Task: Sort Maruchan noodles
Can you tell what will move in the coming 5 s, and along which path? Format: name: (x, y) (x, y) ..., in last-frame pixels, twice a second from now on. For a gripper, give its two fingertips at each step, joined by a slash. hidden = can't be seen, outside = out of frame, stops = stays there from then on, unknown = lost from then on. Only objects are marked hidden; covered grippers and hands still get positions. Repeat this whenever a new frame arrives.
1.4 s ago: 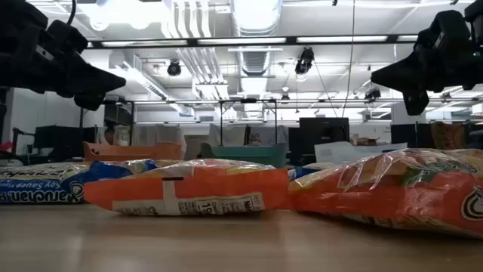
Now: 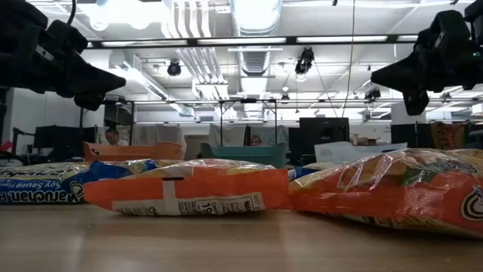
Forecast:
robot's left gripper: (124, 85)/(124, 85) (124, 85)/(124, 85) (124, 82)/(124, 82) outside outside outside outside outside (216, 84)/(216, 84) (215, 94)/(215, 94) (217, 102)/(217, 102)
robot's right gripper: (371, 92)/(371, 94) (371, 92)/(371, 94) (367, 77)/(367, 79) (359, 69)/(358, 70) (352, 110)/(352, 112) (334, 102)/(334, 103) (330, 117)/(331, 118) (345, 104)/(345, 106) (313, 90)/(315, 94) (290, 95)/(302, 107) (304, 103)/(317, 120)

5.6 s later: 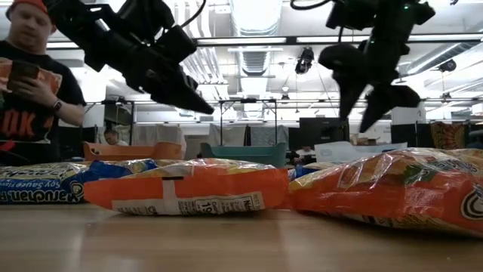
red noodle packet: (209, 170) (209, 170) (209, 170) (209, 170) (209, 170) (209, 170) (218, 169) (225, 168) (225, 168) (225, 166) (224, 152)
robot's left gripper: (210, 114)/(210, 114) (205, 138)/(205, 138) (204, 152)/(204, 152) (207, 156)/(207, 156) (210, 162)/(210, 162) (214, 166)/(214, 166) (210, 184)/(210, 184) (214, 185)/(214, 185) (215, 185)/(215, 185) (215, 185)/(215, 185) (214, 160)/(214, 160)
robot's right gripper: (341, 122)/(358, 131) (282, 136)/(296, 146) (276, 154)/(290, 160) (264, 152)/(279, 159) (262, 145)/(276, 153) (262, 146)/(276, 154) (261, 146)/(277, 155) (258, 145)/(277, 158) (236, 153)/(257, 169) (229, 159)/(240, 170) (230, 150)/(231, 150)

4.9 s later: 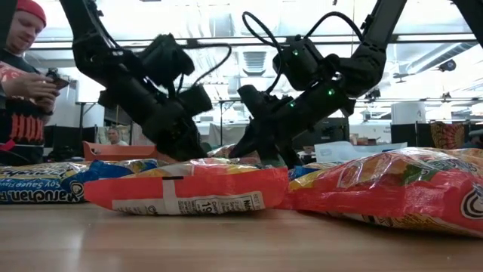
red noodle packet: (223, 161) (226, 116) (244, 120) (263, 124) (270, 130) (271, 138) stops
robot's left gripper: (215, 171)/(215, 171) (203, 99)/(203, 99) (199, 66)/(199, 66) (197, 84)/(197, 84) (188, 99)/(188, 99) (187, 100)/(187, 100) (188, 98)/(188, 98) (188, 98)/(188, 98) (189, 97)/(189, 97) (195, 92)/(195, 92) (231, 77)/(231, 77)
robot's right gripper: (231, 156)/(232, 157) (227, 101)/(227, 101) (269, 93)/(269, 93) (269, 108)/(269, 108) (262, 123)/(262, 122) (261, 122)/(268, 120) (265, 104)/(275, 101) (263, 117)/(274, 114) (262, 119)/(276, 114) (284, 102)/(295, 99) (322, 79)/(322, 82)

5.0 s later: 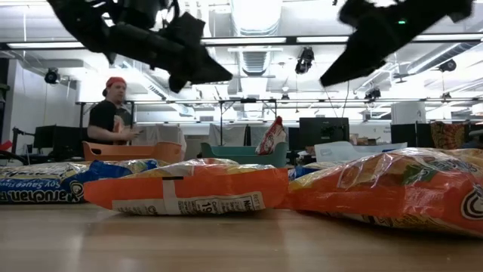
robot's left gripper: (231, 77)/(231, 77) (257, 87)/(257, 87) (263, 99)/(273, 97) (276, 115)/(286, 115) (274, 124)/(277, 124) (279, 114)/(279, 114) (277, 124)/(277, 124) (277, 123)/(280, 121) (279, 107)/(285, 104) (264, 85)/(269, 83) (184, 132)/(187, 130)
robot's right gripper: (322, 79)/(322, 82) (353, 23)/(347, 34) (357, 32)/(350, 44) (357, 34)/(350, 45) (355, 40)/(350, 49) (355, 40)/(350, 48) (355, 39)/(350, 48) (355, 39)/(350, 47) (355, 39)/(350, 47) (358, 41)/(353, 48) (358, 44)/(354, 50)

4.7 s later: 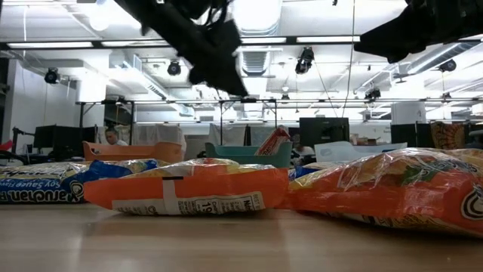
blue noodle packet: (146, 172) (146, 172) (146, 172) (143, 171) (138, 168) (147, 143) (172, 89) (179, 88) (170, 110) (161, 131) (160, 136)
robot's left gripper: (238, 99)/(243, 97) (167, 140)/(170, 138) (156, 159)/(161, 160) (163, 165)/(176, 168) (164, 179)/(173, 183) (183, 155)/(183, 155) (186, 69)/(186, 69) (178, 69)/(178, 69) (169, 103)/(169, 103) (166, 117)/(166, 117) (167, 113)/(167, 113)

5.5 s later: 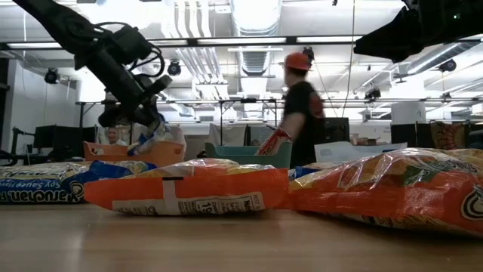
blue noodle packet: (156, 138) (163, 140) stops
orange noodle packet: (454, 168) (454, 168) (454, 168) (454, 168) (454, 168) (454, 168) (454, 168) (454, 168) (451, 165) (437, 145) (424, 125)
robot's left gripper: (162, 130)/(162, 130) (170, 131)/(170, 131) (166, 133)/(173, 130) (172, 125)/(178, 121) (200, 64)/(203, 60) (204, 66)/(204, 63) (210, 69)/(210, 67) stops
robot's right gripper: (356, 45)/(353, 51) (356, 46)/(353, 51) (356, 45)/(353, 51) (356, 47)/(354, 51) (352, 35)/(351, 46) (354, 93)/(358, 100) (445, 105)/(451, 109) (451, 136)/(464, 134) (450, 168)/(457, 158) (454, 162)/(455, 162) (419, 111)/(419, 111)

